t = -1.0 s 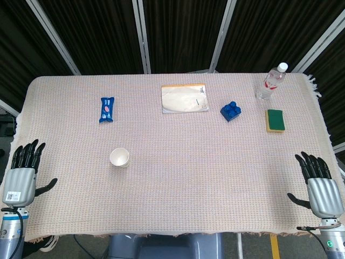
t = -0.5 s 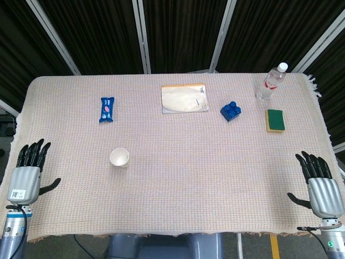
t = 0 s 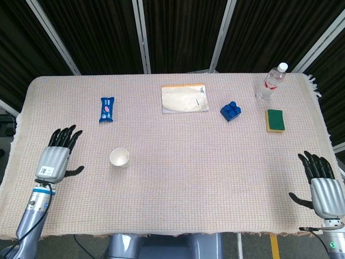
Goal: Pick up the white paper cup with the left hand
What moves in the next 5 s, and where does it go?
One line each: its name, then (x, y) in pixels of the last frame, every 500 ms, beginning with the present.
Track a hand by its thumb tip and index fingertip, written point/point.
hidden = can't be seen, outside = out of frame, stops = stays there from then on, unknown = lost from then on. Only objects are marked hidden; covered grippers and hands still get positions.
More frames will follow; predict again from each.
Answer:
white paper cup: (120, 158) (120, 158) (120, 158) (121, 158) (124, 161) (121, 162) (114, 157) (112, 157) (115, 159) (131, 156) (133, 158)
left robot hand: (83, 167)/(82, 131) (104, 164)/(108, 134) (114, 168)/(119, 140) (121, 168)/(124, 146) (124, 168)/(124, 151) (119, 170)/(119, 152) (113, 169)/(116, 145) (112, 168)/(119, 144) (117, 167)/(121, 150) (134, 163)/(133, 148) (137, 165)/(136, 151)

